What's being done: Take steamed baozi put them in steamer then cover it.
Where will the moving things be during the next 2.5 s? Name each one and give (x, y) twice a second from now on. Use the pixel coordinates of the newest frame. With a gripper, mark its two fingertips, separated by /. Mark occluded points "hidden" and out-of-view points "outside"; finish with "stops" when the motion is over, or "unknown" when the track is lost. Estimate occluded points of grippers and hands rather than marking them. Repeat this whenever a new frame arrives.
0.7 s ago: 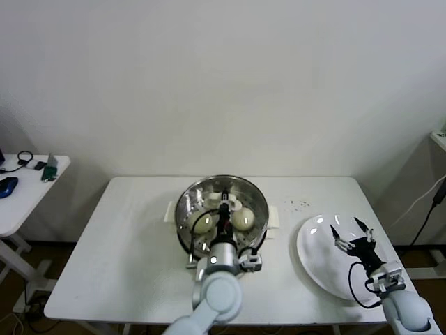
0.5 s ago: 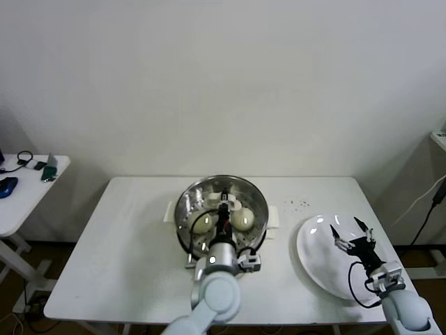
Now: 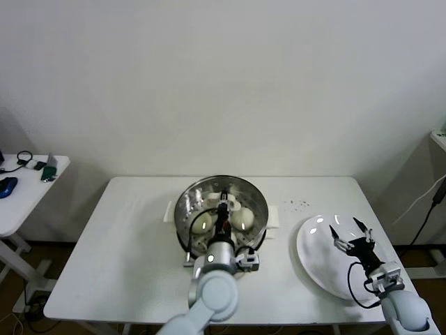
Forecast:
robot's left gripper: (223, 191)/(223, 192) (223, 190)/(223, 192) (222, 191)/(222, 193) (216, 184)/(218, 197) (202, 184)/(209, 205) (148, 181)/(170, 198)

